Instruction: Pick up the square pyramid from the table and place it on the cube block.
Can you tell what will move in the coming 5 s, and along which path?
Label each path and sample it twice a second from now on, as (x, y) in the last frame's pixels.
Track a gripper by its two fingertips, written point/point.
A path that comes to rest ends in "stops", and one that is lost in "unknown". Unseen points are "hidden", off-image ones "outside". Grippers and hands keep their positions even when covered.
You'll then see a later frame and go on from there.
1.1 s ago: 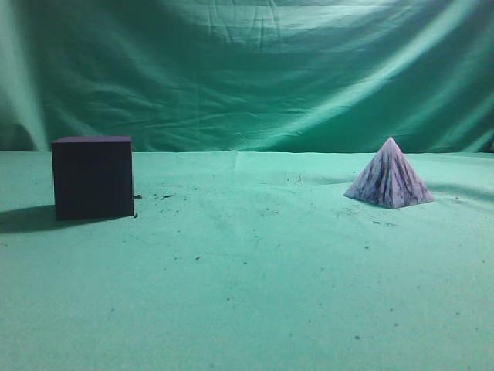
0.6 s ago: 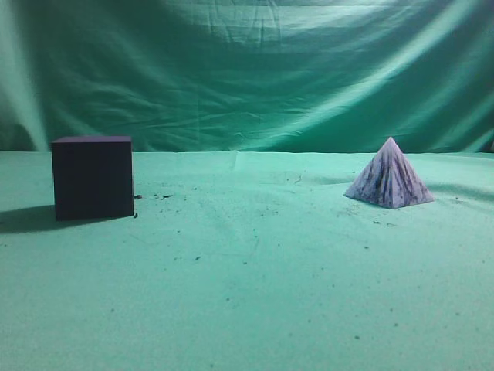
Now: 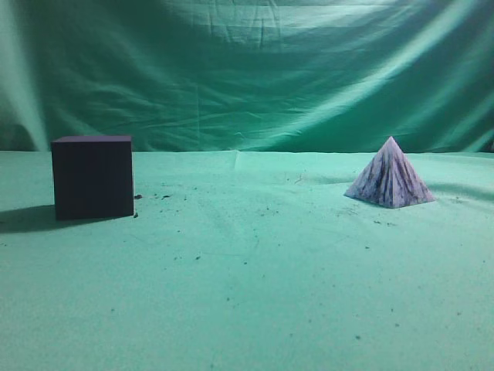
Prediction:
marbled purple square pyramid: (390, 178) (390, 178) (390, 178) (390, 178) (390, 178) (390, 178) (390, 178) (390, 178) (379, 146) (360, 94) (213, 20)
black robot gripper: outside outside outside outside (354, 130)/(439, 126) (366, 190)/(448, 178) (360, 194)/(435, 184) (355, 199)/(422, 190) (343, 166)/(403, 159) (328, 112)/(380, 106) (179, 31)/(236, 30)

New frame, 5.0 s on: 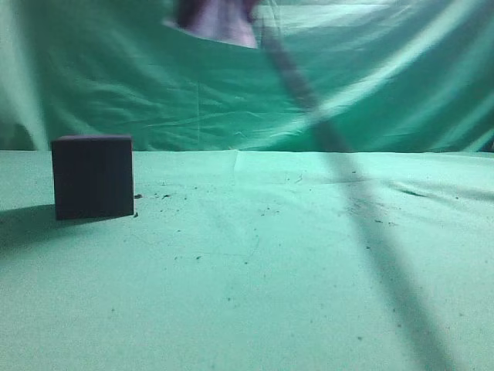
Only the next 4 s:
marbled purple square pyramid: (218, 15) (159, 67) (109, 110) (100, 110) stops
black robot gripper: (184, 26)/(241, 26) (125, 88)/(183, 81) (70, 135)/(135, 125) (36, 107)/(141, 105) outside outside outside outside outside

